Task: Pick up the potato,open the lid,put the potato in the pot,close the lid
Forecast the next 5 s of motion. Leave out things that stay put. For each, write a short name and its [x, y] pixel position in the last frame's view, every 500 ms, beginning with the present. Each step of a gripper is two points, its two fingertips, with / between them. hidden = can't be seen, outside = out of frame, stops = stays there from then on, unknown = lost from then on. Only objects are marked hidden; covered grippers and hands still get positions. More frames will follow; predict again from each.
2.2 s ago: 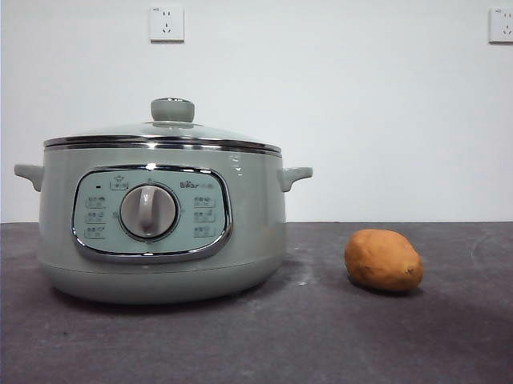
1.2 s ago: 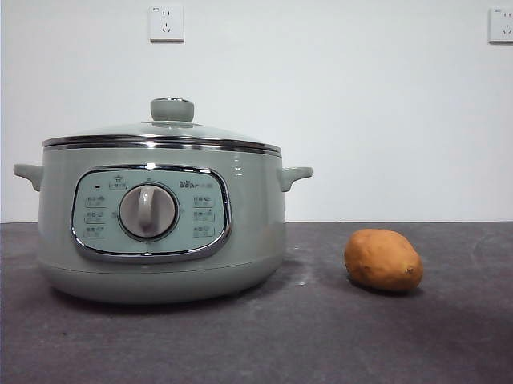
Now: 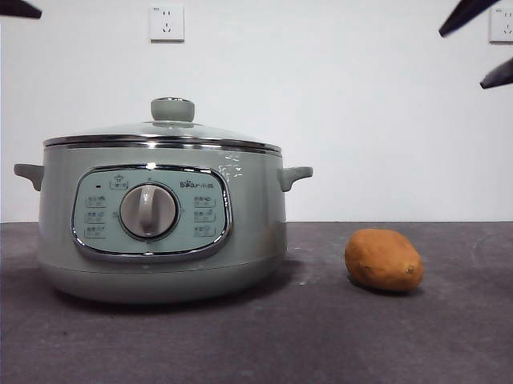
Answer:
orange-brown potato: [384, 260] [384, 260] [384, 260] [414, 219] [451, 168] [465, 112] [463, 111] [409, 85] [262, 78] [191, 157] hidden
glass pot lid with knob: [163, 132] [163, 132] [163, 132] [163, 132] [163, 132] [163, 132] [163, 128] [151, 34] hidden hidden hidden
left gripper: [41, 14]/[60, 0] outside outside outside [117, 54]/[168, 17] [148, 122]/[198, 109] [153, 116]/[196, 109] [136, 8]/[180, 5] outside outside outside
right gripper: [441, 34]/[482, 86] [374, 72]/[455, 108] [337, 227]/[420, 228] [365, 225]/[445, 216] [404, 181]/[481, 166] [419, 125]/[497, 108] [417, 123]/[495, 107] [365, 89]/[444, 86] [226, 74]/[289, 89] [158, 176]/[210, 178] [155, 198]/[212, 204]

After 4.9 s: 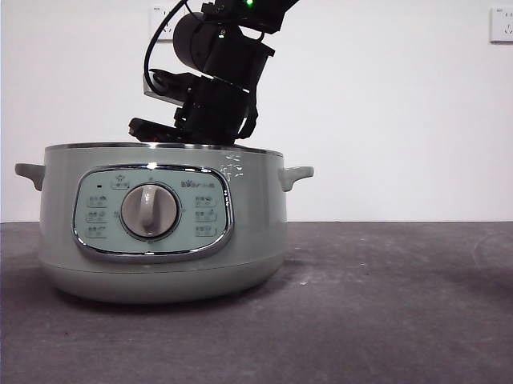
glass pot lid with knob: hidden hidden [138, 2] [146, 44] [161, 106] [168, 130] stops
left gripper: outside outside outside outside [152, 84]/[194, 82] [158, 117]/[200, 112] [155, 120]/[198, 114] [142, 84]/[187, 79] [115, 3]/[159, 0] outside [69, 15]/[75, 6]
right gripper: [152, 210]/[210, 214] [163, 168]/[218, 178] outside outside outside outside outside outside outside [417, 30]/[422, 37] [423, 54]/[430, 62]

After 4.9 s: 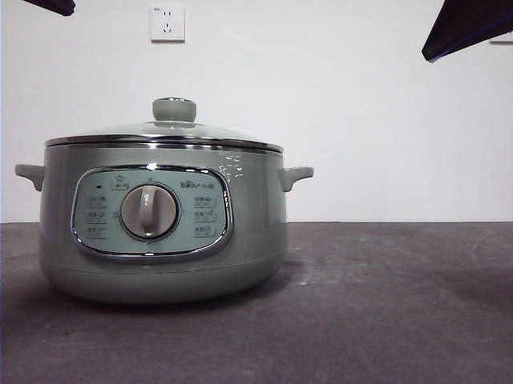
right gripper: [423, 54]/[430, 62] [423, 54]/[430, 62] [423, 54]/[430, 62] [423, 54]/[430, 62] [423, 54]/[430, 62] [456, 24]/[463, 33] outside outside outside outside outside

